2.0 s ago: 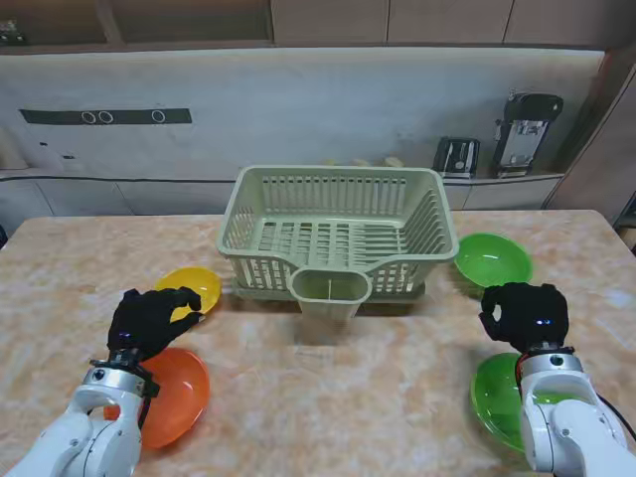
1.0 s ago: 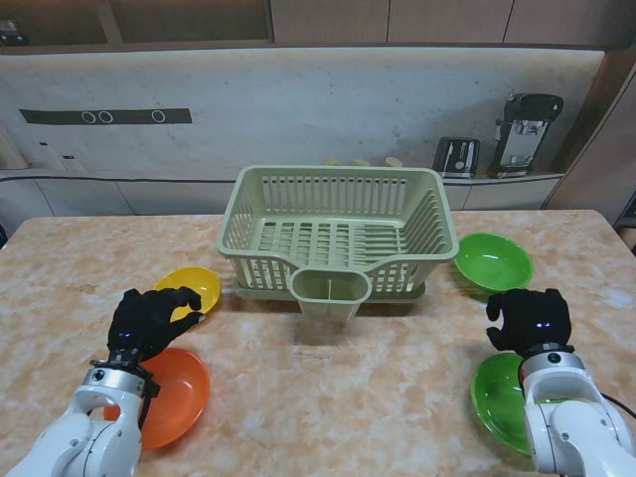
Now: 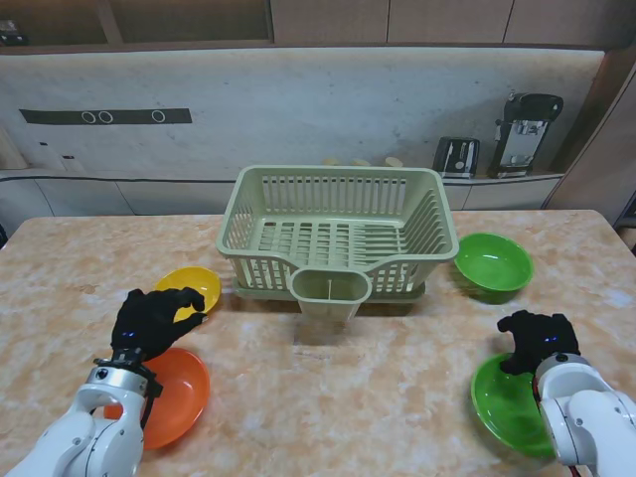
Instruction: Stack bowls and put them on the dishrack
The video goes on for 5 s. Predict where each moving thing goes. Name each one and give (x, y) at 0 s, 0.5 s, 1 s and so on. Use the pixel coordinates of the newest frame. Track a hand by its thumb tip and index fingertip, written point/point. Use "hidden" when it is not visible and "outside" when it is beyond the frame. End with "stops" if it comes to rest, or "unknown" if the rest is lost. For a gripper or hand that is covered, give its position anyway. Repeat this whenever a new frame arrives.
green plastic bowl: (526, 405) (521, 396) (511, 388) (495, 385) (480, 385) (450, 384) (398, 393) (361, 404) (342, 409) (333, 405) (337, 408)
right hand: (502, 367)/(501, 328) (503, 363)/(502, 340) (505, 359)/(497, 337) (502, 353)/(495, 331) (494, 347)/(488, 329) (465, 346)/(459, 327) (413, 354)/(407, 336) (375, 364)/(370, 346) (356, 370)/(352, 352) (345, 369)/(346, 352) (344, 371)/(347, 356)

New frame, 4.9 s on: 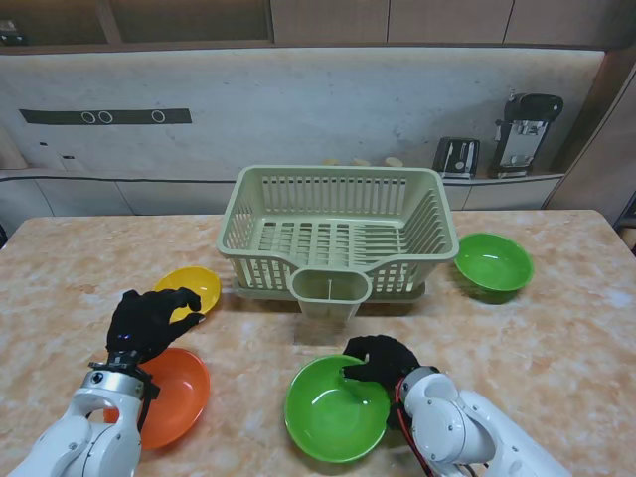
orange plastic bowl: (157, 397) (157, 397) (157, 397) (157, 397) (157, 397) (157, 397) (157, 397) (147, 389) (152, 381) (160, 377) (164, 383)
left hand: (203, 317)/(197, 308) (203, 317)/(197, 308) (201, 318)/(196, 309) (186, 334)/(181, 318) (163, 359)/(151, 326) (148, 377)/(125, 337) (149, 377)/(124, 350) (142, 375)/(130, 349) (138, 365)/(134, 339) (136, 356)/(136, 331) (139, 358)/(138, 334)
right hand: (343, 372)/(346, 356) (347, 366)/(353, 354) (362, 362)/(370, 354) (388, 363)/(397, 356) (402, 363)/(412, 357) stops

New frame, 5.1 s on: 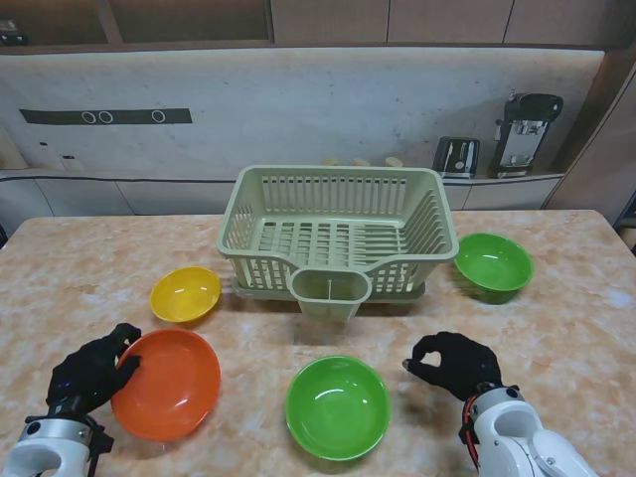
orange plastic bowl: (165, 385) (201, 371) (254, 370) (306, 387) (334, 402) (342, 407) (344, 412) stops
left hand: (139, 359)/(138, 335) (172, 347)/(168, 323) (228, 342)/(224, 317) (283, 355)/(284, 327) (315, 369)/(318, 342) (324, 373)/(329, 348) (327, 378)/(332, 352) (332, 376)/(334, 353) (321, 367)/(323, 345) (297, 357)/(295, 336) (271, 349)/(268, 328)
right hand: (404, 364)/(415, 358) (404, 364)/(415, 358) (405, 364)/(416, 358) (406, 364)/(418, 358) (407, 363)/(418, 358) (407, 363)/(419, 358) (408, 363)/(419, 358) (409, 363)/(421, 358) (412, 361)/(424, 356) (428, 357)/(439, 352) (456, 343)/(468, 332)

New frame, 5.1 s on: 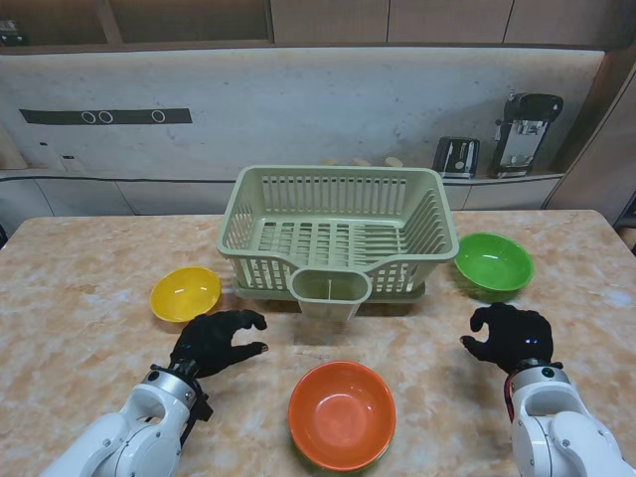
green plastic bowl: (493, 262) (493, 262) (493, 262) (494, 261) (494, 263) (502, 268) (513, 272) (515, 279) (510, 305) (483, 329) (440, 345)
right hand: (462, 340)/(474, 328) (474, 321)/(484, 299) (473, 310)/(481, 282) (477, 305)/(480, 280) (477, 301)/(478, 278) (483, 301)/(484, 278) (493, 304)/(493, 278) (501, 317)/(498, 288) (507, 343)/(499, 315) (488, 363)/(478, 339) (452, 377)/(440, 357)

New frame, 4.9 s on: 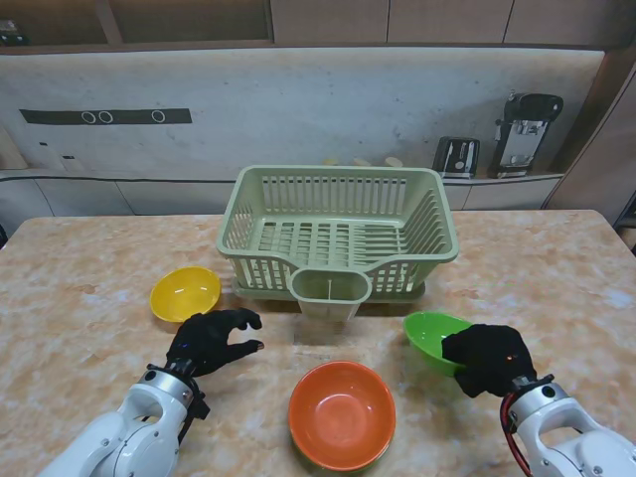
green plastic bowl: (447, 344) (409, 352) (365, 364) (341, 385) (334, 392) (332, 402) (336, 410) (342, 413) stops
left hand: (262, 345)/(258, 327) (262, 345)/(258, 327) (262, 345)/(258, 327) (262, 345)/(258, 327) (261, 345)/(257, 327) (261, 345)/(257, 327) (261, 345)/(257, 327) (261, 344)/(257, 326) (252, 340)/(247, 322) (231, 331)/(225, 314) (197, 317)/(187, 294)
right hand: (458, 376)/(446, 355) (426, 385)/(413, 365) (390, 397)/(376, 380) (372, 411)/(356, 396) (369, 423)/(354, 411) (375, 430)/(359, 425) (374, 440)/(360, 430) (368, 435)/(360, 416) (366, 402)/(364, 385) (367, 370)/(369, 356) (370, 363)/(372, 350)

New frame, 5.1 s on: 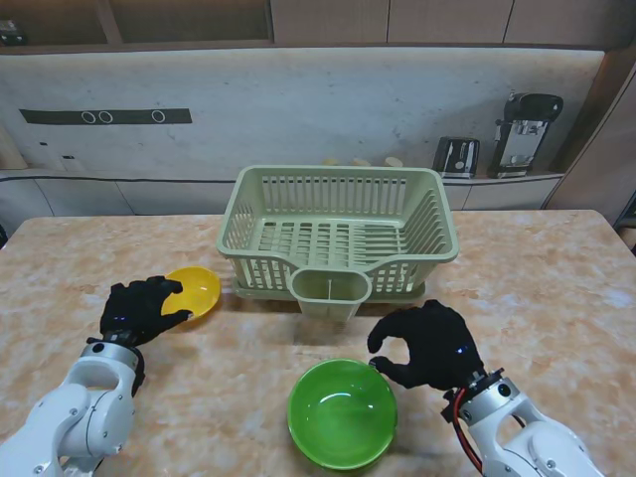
yellow plastic bowl: (185, 294) (185, 294) (185, 294) (185, 294) (185, 294) (183, 294) (172, 295) (166, 294) (167, 296) (165, 300) (162, 302)
left hand: (191, 314)/(180, 290) (181, 301)/(159, 265) (177, 291)/(147, 255) (175, 290)/(143, 258) (173, 295)/(140, 267) (170, 299)/(142, 274) (163, 295)/(142, 272) (155, 295)/(142, 268) (151, 296)/(138, 266) (142, 293)/(134, 265) (137, 290)/(131, 265)

